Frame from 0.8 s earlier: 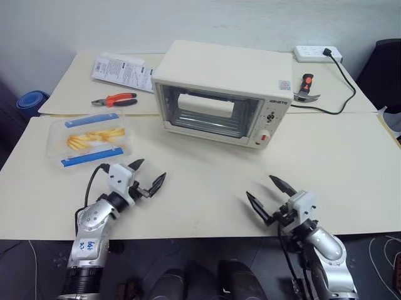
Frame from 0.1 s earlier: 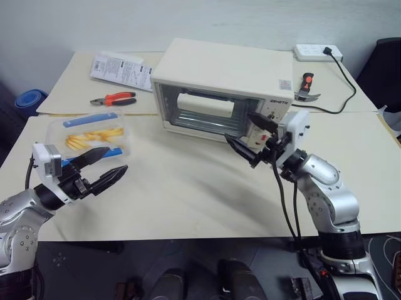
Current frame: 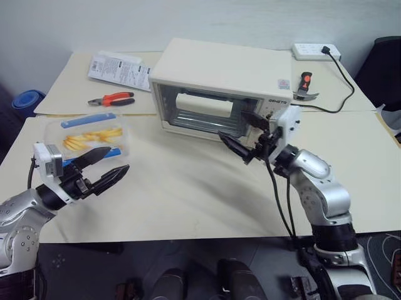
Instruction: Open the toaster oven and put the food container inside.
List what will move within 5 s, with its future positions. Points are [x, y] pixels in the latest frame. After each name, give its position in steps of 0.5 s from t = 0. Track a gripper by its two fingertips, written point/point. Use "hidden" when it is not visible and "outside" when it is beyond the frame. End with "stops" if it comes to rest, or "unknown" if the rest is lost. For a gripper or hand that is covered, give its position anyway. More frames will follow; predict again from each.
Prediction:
glass toaster oven door: [205, 114] [199, 130] [196, 143] [196, 153] [200, 157] [199, 158] [194, 158] [192, 158] [197, 157] stops
clear food container with blue clips and fries: [87, 139] [87, 139] [84, 140] [83, 141] [90, 138] [88, 140] [81, 146] [78, 140] [105, 132] [169, 143] [196, 147]
left gripper: [111, 148]/[130, 165] [110, 125]/[125, 137] [141, 120]/[147, 126] [160, 147]/[161, 150] [77, 190]/[94, 185] [33, 161]/[45, 159] [50, 135]/[52, 138] [45, 136]/[49, 142] [68, 123]/[69, 133] [134, 124]/[136, 129] [141, 129]/[143, 132]
right gripper: [218, 131]/[241, 112] [210, 170]/[226, 142] [213, 198]/[223, 167] [238, 195]/[250, 165] [237, 178]/[253, 147] [226, 177]/[241, 144] [226, 179]/[240, 146] [228, 179]/[243, 147] [236, 180]/[252, 149] [242, 183]/[261, 154] [238, 194]/[250, 174]

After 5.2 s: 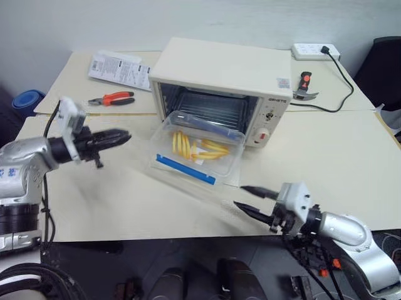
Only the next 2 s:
clear food container with blue clips and fries: [197, 148] [198, 135] [198, 120] [199, 111] [200, 111]
left gripper: [128, 132]/[130, 136] [176, 153]/[178, 156] [170, 142]/[172, 145] [146, 143]/[151, 155] [127, 155]/[130, 184]
right gripper: [233, 201]/[240, 187] [217, 169]/[219, 167] [220, 152]/[222, 150] [233, 150]/[235, 148] [231, 170]/[232, 168]

